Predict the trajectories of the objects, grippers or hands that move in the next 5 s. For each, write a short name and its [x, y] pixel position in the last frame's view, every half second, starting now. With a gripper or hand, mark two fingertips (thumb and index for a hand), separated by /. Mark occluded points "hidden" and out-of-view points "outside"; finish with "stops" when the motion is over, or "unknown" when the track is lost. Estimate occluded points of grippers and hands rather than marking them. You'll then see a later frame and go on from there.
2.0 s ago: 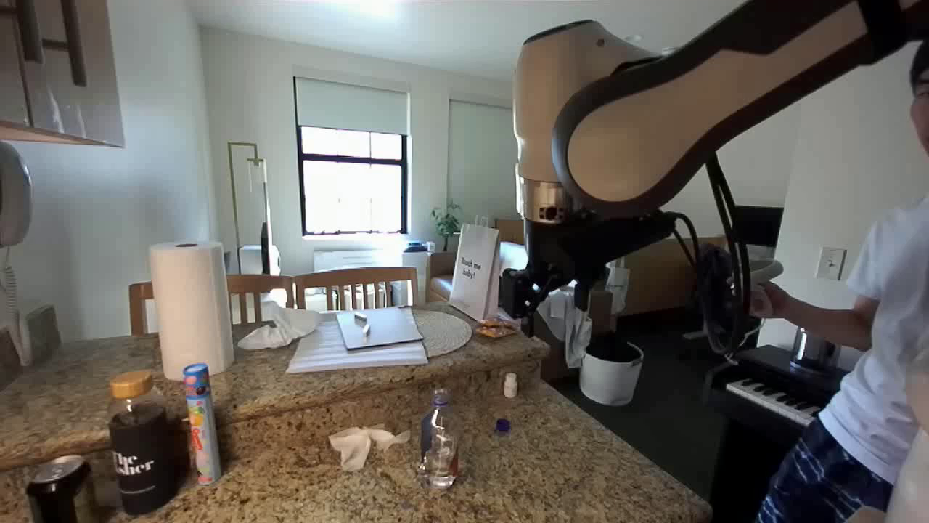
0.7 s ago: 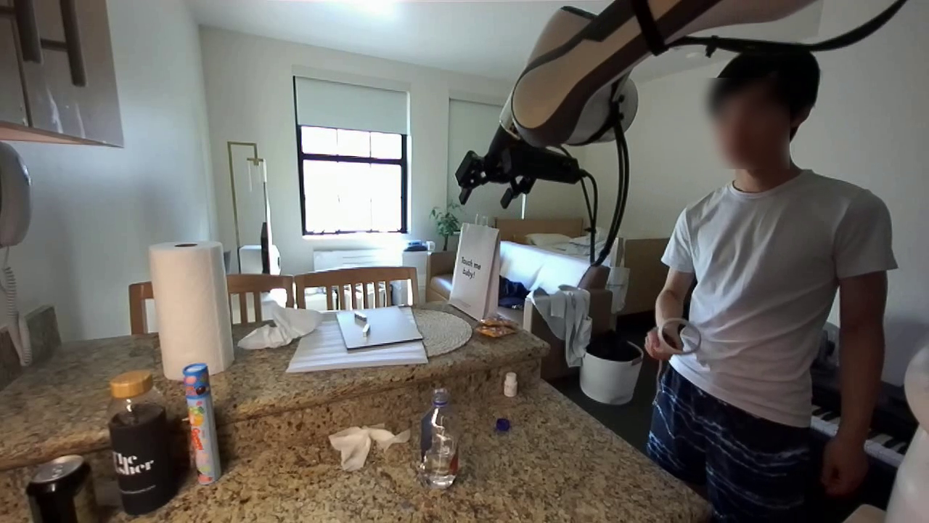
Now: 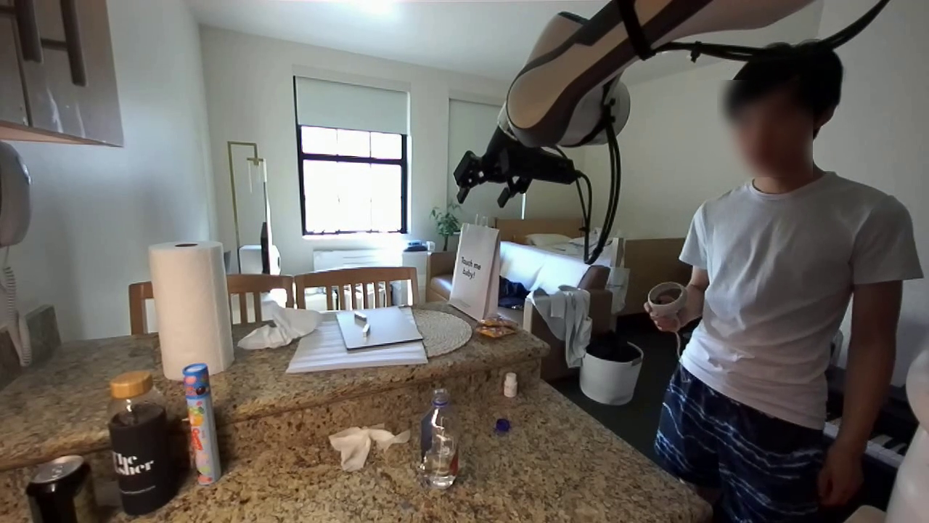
hand on the left: [658, 299]/[649, 309] [677, 302]/[665, 310] [716, 307]/[701, 314] [717, 306]/[703, 315] [719, 298]/[705, 307] [698, 297]/[685, 304] [735, 319]/[722, 327] [743, 292]/[729, 299] [797, 306]/[777, 305] [782, 290]/[762, 288] [738, 261]/[721, 258]
gripper: [498, 205]/[461, 201] [499, 205]/[461, 201] [499, 205]/[461, 201] [499, 205]/[461, 201] [499, 205]/[461, 201] [481, 208]/[442, 204] [508, 163]/[475, 160] [514, 152]/[484, 151] [510, 235]/[480, 241] [484, 297]/[455, 313] [486, 279]/[475, 297]

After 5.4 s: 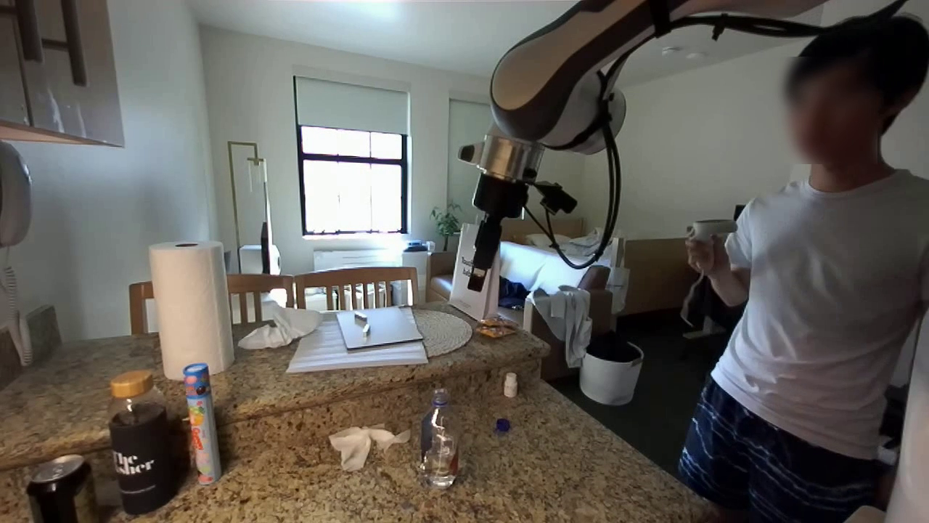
hand on the left: [703, 237]/[688, 234] [647, 259]/[634, 267] [619, 269]/[607, 283] [670, 281]/[669, 302] [713, 306]/[720, 326] [652, 269]/[646, 285] [655, 274]/[653, 293] [678, 291]/[685, 317] [666, 278]/[665, 302] [661, 282]/[655, 305] [660, 307]/[655, 331]
hand on the right: [880, 504]/[885, 519] [838, 484]/[845, 498] [828, 475]/[835, 489] [851, 492]/[858, 506] [833, 474]/[840, 488] [791, 454]/[796, 468] [780, 447]/[784, 461] [777, 442]/[781, 455] [786, 452]/[791, 466] [796, 463]/[802, 477] [800, 467]/[807, 481]
gripper: [478, 273]/[474, 290] [479, 290]/[484, 311] [421, 332]/[437, 355] [422, 324]/[440, 341] [428, 336]/[452, 358] [439, 353]/[470, 371] [416, 337]/[447, 356] [357, 353]/[401, 367] [394, 362]/[441, 367] [427, 359]/[473, 365] [436, 401]/[483, 407]

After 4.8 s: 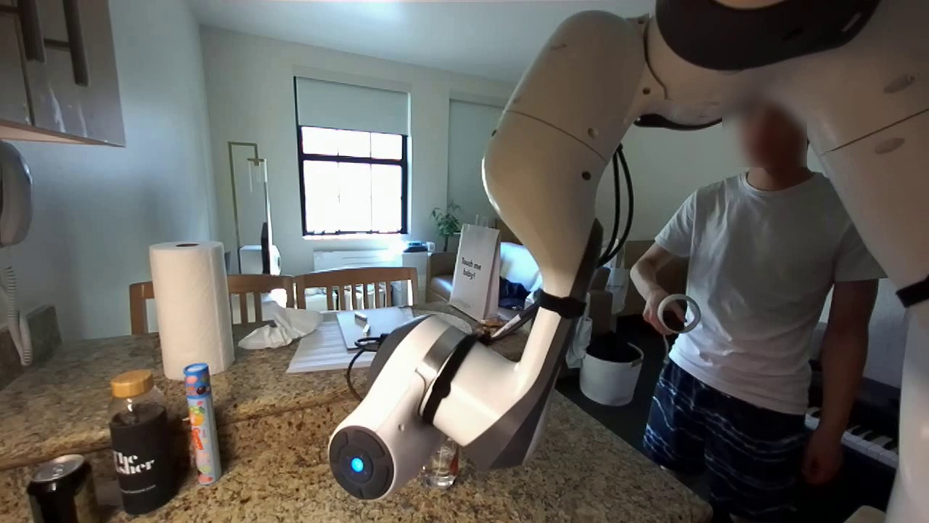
hand on the left: [669, 305]/[666, 331] [647, 311]/[640, 333] [646, 330]/[637, 353] [641, 320]/[628, 342] [650, 321]/[640, 343] [657, 323]/[647, 347] [658, 327]/[648, 351] [653, 324]/[643, 347] [648, 296]/[639, 317] [647, 283]/[638, 305] [645, 292]/[635, 316]
gripper: [434, 382]/[480, 386] [429, 412]/[475, 422] [420, 422]/[464, 435] [410, 419]/[454, 432] [418, 389]/[455, 399] [438, 381]/[472, 388] [438, 392]/[478, 402] [450, 388]/[477, 396] [452, 387]/[477, 395] [424, 382]/[452, 387] [407, 390]/[437, 393]

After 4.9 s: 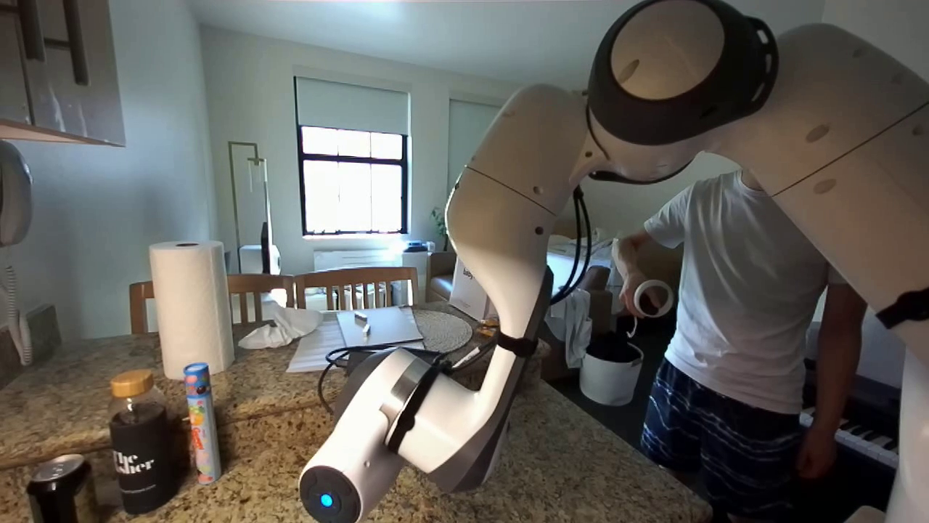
hand on the left: [646, 292]/[636, 315] [644, 294]/[634, 317] [642, 295]/[631, 320] [646, 296]/[637, 321] [665, 295]/[658, 320] [672, 312]/[664, 338] [675, 323]/[666, 346] [668, 312]/[659, 336] [663, 286]/[655, 309] [662, 264]/[653, 287] [658, 302]/[649, 324]
gripper: [413, 384]/[442, 387] [396, 409]/[428, 411] [391, 410]/[426, 412] [386, 400]/[434, 405] [395, 400]/[442, 406] [406, 423]/[455, 428] [424, 425]/[471, 431] [433, 429]/[469, 436] [430, 430]/[457, 437] [414, 408]/[442, 413] [415, 388]/[444, 391]

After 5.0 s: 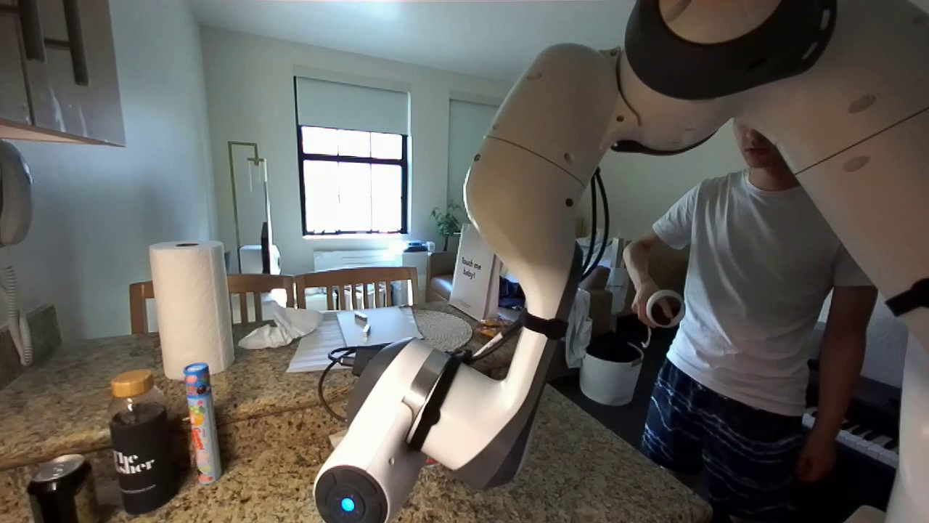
hand on the left: [658, 302]/[649, 324] [657, 306]/[648, 327] [657, 309]/[647, 331] [658, 313]/[648, 335] [687, 317]/[676, 340] [715, 322]/[705, 345] [738, 332]/[726, 356] [745, 358]/[727, 379] [733, 371]/[715, 386] [687, 347]/[670, 362] [660, 327]/[645, 343]
hand on the right: [801, 471]/[807, 485] [800, 470]/[806, 485] [798, 470]/[804, 485] [797, 469]/[803, 485] [799, 472]/[804, 488] [800, 475]/[806, 491] [808, 481]/[814, 498] [833, 495]/[839, 512] [856, 504]/[861, 519] [863, 504]/[866, 519] [855, 498]/[860, 515]
gripper: [415, 388]/[444, 391] [440, 401]/[466, 403] [438, 407]/[469, 411] [423, 398]/[466, 404] [383, 401]/[430, 402] [374, 402]/[423, 402] [377, 402]/[428, 400] [391, 371]/[441, 376] [414, 348]/[467, 356] [517, 405]/[566, 425] [519, 397]/[562, 421]

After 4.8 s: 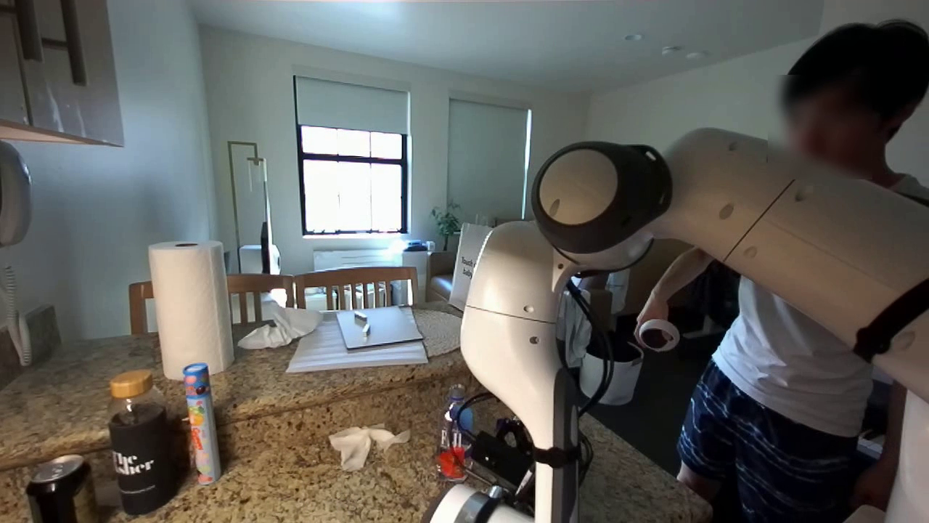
hand on the left: [656, 327]/[640, 341] [667, 328]/[653, 346] [686, 310]/[676, 331] [707, 288]/[701, 312] [702, 271]/[690, 288] [698, 256]/[683, 270] [710, 237]/[693, 248] [706, 226]/[689, 235] [698, 188]/[683, 192] [694, 155]/[680, 159] [696, 140]/[680, 143]
gripper: [530, 411]/[575, 436] [502, 387]/[545, 407] [481, 363]/[524, 374] [502, 330]/[541, 335] [517, 325]/[551, 334] [502, 336]/[538, 345] [470, 348]/[506, 354] [434, 354]/[470, 360] [435, 353]/[471, 360] [428, 338]/[464, 343] [429, 336]/[465, 341]

